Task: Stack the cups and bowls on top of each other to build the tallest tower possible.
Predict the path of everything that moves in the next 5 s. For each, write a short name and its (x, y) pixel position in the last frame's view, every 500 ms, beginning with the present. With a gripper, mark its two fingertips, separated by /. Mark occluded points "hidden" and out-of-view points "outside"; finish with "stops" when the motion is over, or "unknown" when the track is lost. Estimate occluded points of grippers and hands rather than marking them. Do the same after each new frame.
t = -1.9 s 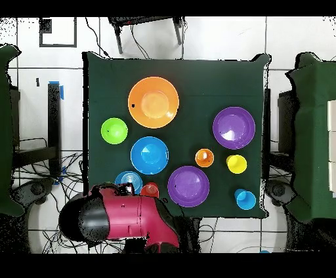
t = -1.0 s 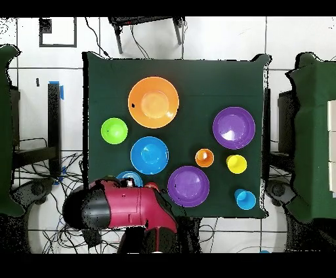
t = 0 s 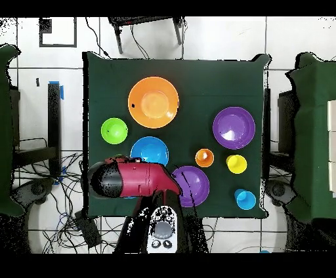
large blue bowl: (150, 155) (150, 155) (150, 155) (150, 155) (150, 155) (150, 155) (150, 155) (150, 155) (149, 155) (146, 155) (142, 152)
gripper: (126, 160)/(137, 160) (127, 160)/(138, 159) (130, 162)/(140, 162) (131, 164)/(141, 163) (131, 165)/(141, 164) (131, 162)/(141, 162) (131, 160)/(140, 160) (130, 154)/(139, 154) (131, 150)/(140, 150) (129, 146)/(139, 146) (126, 146)/(136, 146)

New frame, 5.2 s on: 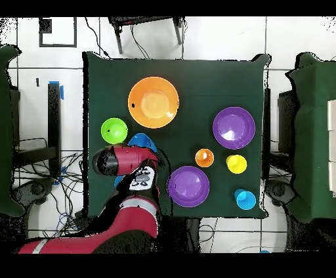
large blue bowl: (141, 151) (149, 154) stops
gripper: (126, 147)/(135, 147) (129, 143)/(138, 143) (131, 132)/(141, 132) (127, 128)/(138, 129) (124, 129)/(135, 130) (124, 129)/(134, 130) (124, 129)/(135, 130) (124, 131)/(135, 131) (124, 127)/(134, 127) (121, 123)/(132, 123) (120, 117)/(131, 117)

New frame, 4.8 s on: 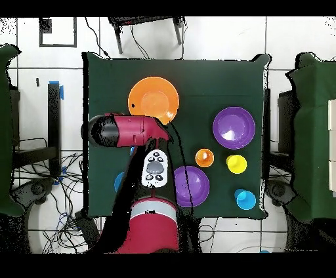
gripper: (121, 119)/(131, 119) (120, 117)/(131, 118) (120, 126)/(131, 127) (122, 135)/(132, 135) (123, 136)/(134, 137) (125, 137)/(136, 138) (128, 138)/(138, 140) stops

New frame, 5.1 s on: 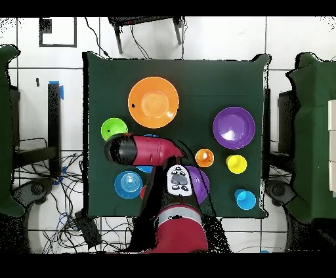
large blue bowl: (150, 153) (150, 153) (150, 153) (150, 153) (150, 153) (150, 153) (150, 153) (153, 150) (154, 150) (154, 148) (154, 147)
gripper: (129, 140)/(139, 141) (129, 138)/(139, 140) (129, 138)/(139, 140) (130, 142)/(139, 143) (130, 141)/(140, 142) (131, 142)/(140, 143) (131, 142)/(141, 143) (136, 143)/(137, 143) stops

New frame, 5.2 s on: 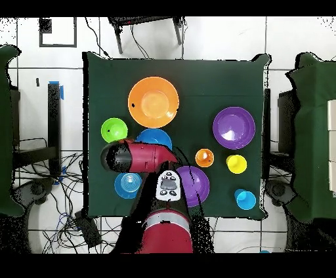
large blue bowl: (153, 147) (151, 149) (151, 148) (151, 147) (151, 148) (151, 150) (150, 154) (150, 156) (149, 157) (144, 159) hidden
gripper: (134, 145)/(134, 145) (132, 148)/(132, 148) (131, 147)/(131, 147) (130, 146)/(130, 146) (130, 147)/(130, 147) (130, 149)/(130, 149) (130, 154)/(130, 154) (131, 155)/(131, 155) (128, 156)/(128, 156) (123, 159)/(123, 159) (121, 155)/(121, 155)

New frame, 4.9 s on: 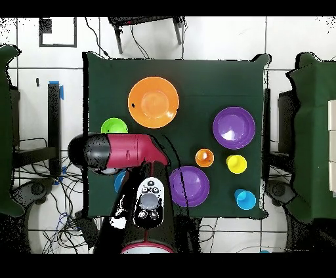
large blue bowl: hidden hidden (141, 149) (140, 142) (138, 133) (136, 130) (133, 132) (131, 132) (132, 131) (133, 127) (143, 120)
gripper: (122, 155)/(122, 155) (121, 155)/(121, 155) (121, 151)/(121, 151) (121, 137)/(121, 137) (119, 130)/(119, 130) (116, 124)/(116, 124) (114, 119)/(114, 119) (113, 118)/(113, 118) (113, 117)/(113, 117) (115, 116)/(115, 116) (123, 111)/(123, 111)

